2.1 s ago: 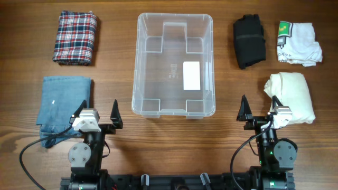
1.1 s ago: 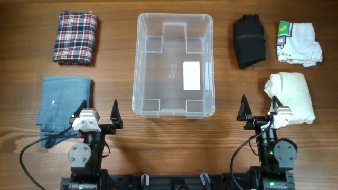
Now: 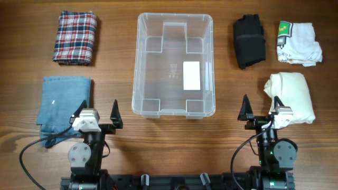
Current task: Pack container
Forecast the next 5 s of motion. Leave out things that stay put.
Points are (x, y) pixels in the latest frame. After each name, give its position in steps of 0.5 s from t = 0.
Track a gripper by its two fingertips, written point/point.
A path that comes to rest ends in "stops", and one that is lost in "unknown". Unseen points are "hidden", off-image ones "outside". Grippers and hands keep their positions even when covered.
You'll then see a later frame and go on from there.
robot's right gripper: (244, 96)/(273, 96) (244, 96)/(273, 96) (246, 94)/(275, 95) (253, 91)/(277, 94) (282, 96)/(308, 114) (300, 87)/(322, 111) (316, 80)/(337, 101) (323, 89)/(336, 111) (320, 104)/(327, 129) (310, 107)/(309, 132) (299, 108)/(299, 129)

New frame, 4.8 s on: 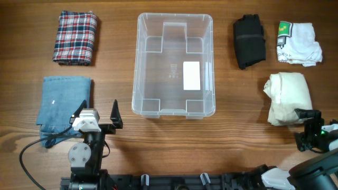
folded cream cloth: (289, 99) (289, 99) (289, 99) (296, 86) (300, 52) (315, 39) (330, 25) (316, 23) (228, 25) (183, 28) (171, 39)
robot's right gripper: (298, 110)/(297, 133) (299, 106)/(299, 127) (293, 113)/(292, 123) (298, 105)/(296, 109) (309, 76)/(309, 76) (307, 62)/(306, 62) outside outside (232, 26)/(238, 27) (191, 27)/(196, 26) (180, 39)/(184, 39)

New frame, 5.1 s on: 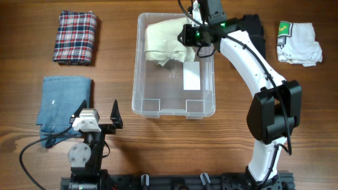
folded cream cloth: (170, 41) (169, 43) (170, 50) (171, 53) stops
folded black garment: (249, 41) (249, 41) (249, 41) (249, 41) (249, 41) (249, 41) (251, 43) (260, 51) (266, 56) stops
robot's right gripper: (179, 39)/(183, 39) (176, 38)/(187, 40) (182, 33)/(199, 36) (268, 2)/(300, 9) (246, 34)/(271, 32) (254, 34)/(254, 34) (252, 50)/(252, 50) (259, 64)/(260, 64) (276, 65)/(277, 65) (253, 56)/(274, 52) (251, 63)/(273, 55)

